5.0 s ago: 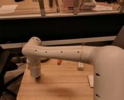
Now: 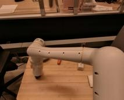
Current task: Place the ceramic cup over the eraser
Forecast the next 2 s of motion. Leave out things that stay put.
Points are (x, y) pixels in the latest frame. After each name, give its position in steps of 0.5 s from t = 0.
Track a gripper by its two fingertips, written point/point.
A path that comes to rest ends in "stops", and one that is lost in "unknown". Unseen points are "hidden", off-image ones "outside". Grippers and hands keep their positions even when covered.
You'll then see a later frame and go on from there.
robot's right gripper: (38, 68)/(36, 68) (39, 68)/(37, 68) (39, 68)/(37, 68) (39, 67)/(37, 67) (41, 68)/(35, 67)

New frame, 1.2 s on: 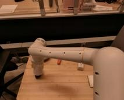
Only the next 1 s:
robot's right gripper: (39, 68)/(37, 67) (39, 67)/(37, 67) (43, 68)/(34, 68)

